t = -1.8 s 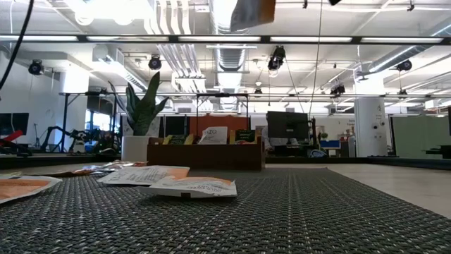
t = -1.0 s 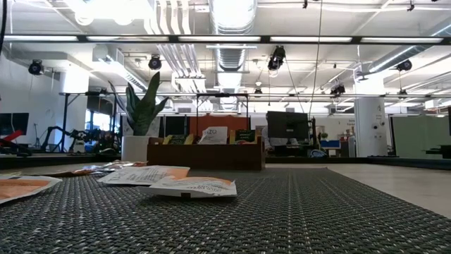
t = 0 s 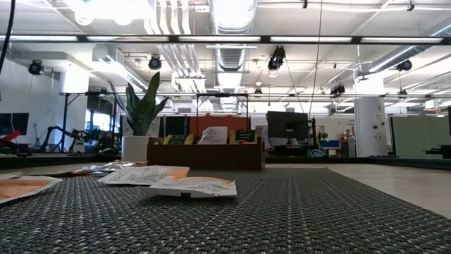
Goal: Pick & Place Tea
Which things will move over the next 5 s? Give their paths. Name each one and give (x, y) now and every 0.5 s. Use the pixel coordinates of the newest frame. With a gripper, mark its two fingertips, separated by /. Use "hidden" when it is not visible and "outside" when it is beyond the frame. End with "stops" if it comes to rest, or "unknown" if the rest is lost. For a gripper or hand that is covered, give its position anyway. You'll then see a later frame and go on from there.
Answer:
white and orange tea packet: hidden hidden hidden hidden hidden hidden (207, 128) (210, 137) (211, 143) stops
robot's left gripper: outside outside outside outside (201, 21)/(201, 21) (201, 108)/(201, 108) (207, 117)/(207, 117) (204, 133)/(204, 133) (206, 137)/(206, 138) (211, 115)/(211, 116) (205, 58)/(208, 52)
robot's right gripper: outside outside outside outside outside/(275, 15) (289, 7)/(292, 21) (291, 17)/(295, 29) (290, 24)/(294, 35) (291, 26)/(295, 37) (291, 26)/(295, 37) (311, 61)/(317, 71)

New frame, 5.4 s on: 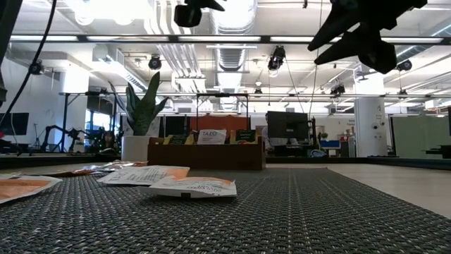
white and orange tea packet: (16, 188) (16, 188) (16, 188) (16, 188) (16, 188) (16, 188) (16, 188) (16, 188) (16, 188) (16, 188) (30, 188)
robot's left gripper: (223, 10)/(225, 2) (228, 7)/outside (228, 7)/outside (230, 8)/(233, 1) outside (138, 31)/(137, 22) (87, 70)/(83, 57) (20, 68)/(13, 57) outside outside outside
robot's right gripper: (309, 52)/(314, 63) (309, 52)/(314, 62) (310, 53)/(315, 63) (309, 53)/(314, 64) (309, 54)/(314, 64) (311, 56)/(316, 66) (322, 55)/(327, 68) (330, 64)/(335, 83) (292, 40)/(299, 68) (205, 50)/(218, 76) (64, 92)/(90, 123)

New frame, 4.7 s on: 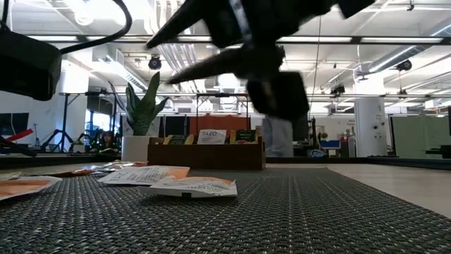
white and orange tea packet: (211, 145) hidden hidden hidden hidden (221, 147) stops
white and orange tea packet: (16, 188) (39, 188) (46, 189) (52, 189) (69, 188) (74, 180) (103, 141) (151, 83) (188, 34) (183, 23) (176, 16)
white and orange tea packet: (192, 187) (194, 186) (201, 185) (209, 185) (224, 183) (236, 179) (245, 178) (253, 181) (259, 183) stops
white and orange tea packet: (144, 175) (148, 174) (152, 174) (157, 174) (171, 174) (184, 173) (189, 172) stops
wooden tea box: (206, 155) (209, 155) (209, 155) (210, 155) (213, 155) (216, 155) stops
dark woven placemat: (208, 210) (210, 210) (212, 210) (214, 210) (223, 208) (232, 204) (236, 202) stops
robot's left gripper: outside outside outside outside (18, 202)/(17, 199) (51, 194)/(51, 190) (61, 191)/(61, 188) (127, 62)/(128, 55) outside outside (175, 1)/(185, 2)
robot's right gripper: (154, 52)/(170, 80) (42, 116)/(69, 144) (91, 137)/(115, 156) (106, 141)/(124, 155) (130, 166)/(148, 177) (107, 170)/(125, 184) (107, 159)/(118, 168) (178, 82)/(179, 82) (198, 24)/(198, 24) (196, 19)/(196, 20) (192, 14)/(192, 14)

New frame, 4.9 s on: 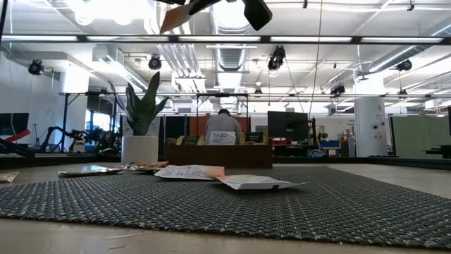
white and orange tea packet: (178, 16) (171, 16) (164, 10) (161, 9) (165, 15) (168, 18) hidden hidden hidden hidden (223, 2)
robot's left gripper: outside/(184, 0) (176, 10)/(186, 11) (171, 12)/(181, 15) (175, 14)/(179, 15) (176, 17)/(177, 17) (184, 17)/(184, 17) outside outside outside outside (224, 14)/outside
robot's right gripper: (191, 14)/(192, 14) (182, 10)/(182, 11) (176, 7)/(177, 7) (178, 11)/(178, 11) (182, 4)/(187, 10) outside outside outside outside outside outside

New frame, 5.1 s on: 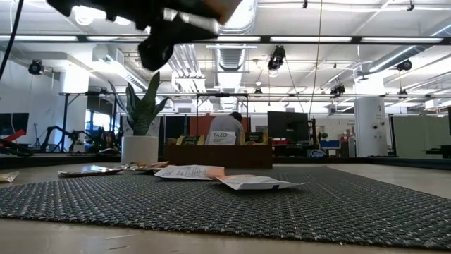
white and orange tea packet: (223, 2) (221, 58) (219, 114) (222, 134) (223, 143) stops
robot's left gripper: (217, 34)/(220, 18) (169, 75)/(173, 66) (140, 98)/(143, 90) (139, 106)/(143, 99) (139, 107)/(143, 100) (139, 107)/(143, 100) (139, 107)/(143, 100) (138, 108)/(142, 101) (137, 109)/(140, 100) (174, 83)/(177, 73) (201, 126)/(204, 122)
robot's right gripper: outside (230, 76)/(230, 76) (218, 111)/(218, 111) (220, 123)/(220, 123) (218, 133)/(218, 133) (216, 127)/(219, 128) (207, 78)/(208, 80) (226, 92)/(228, 94) (307, 119)/(304, 124) (350, 134)/(332, 134) (336, 151)/(312, 145)

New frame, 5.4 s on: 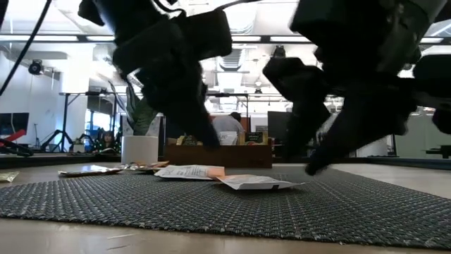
white and orange tea packet: (259, 183) (247, 180) (247, 178) (255, 177) (279, 109) (259, 67) (225, 51) (214, 55) (211, 63) (213, 65) (215, 67)
dark woven placemat: (238, 201) (236, 196) (233, 193) (232, 190) stops
robot's left gripper: (215, 145)/(214, 145) (213, 157)/(209, 158) (213, 170)/(208, 170) (219, 166)/(215, 164) (223, 95)/(228, 90) (211, 41)/(220, 38) (213, 45)/(223, 42) (204, 45)/(214, 44) (203, 47)/(213, 47) (207, 57)/(207, 57) (214, 76)/(214, 76)
robot's right gripper: (304, 171)/(284, 160) (274, 192)/(257, 177) (259, 177)/(253, 167) (267, 180)/(267, 180) (268, 79)/(268, 79) (263, 49)/(263, 49) (223, 32)/(223, 32) (210, 30)/(210, 30) (208, 36)/(208, 36) (214, 36)/(214, 36) (255, 37)/(255, 37)

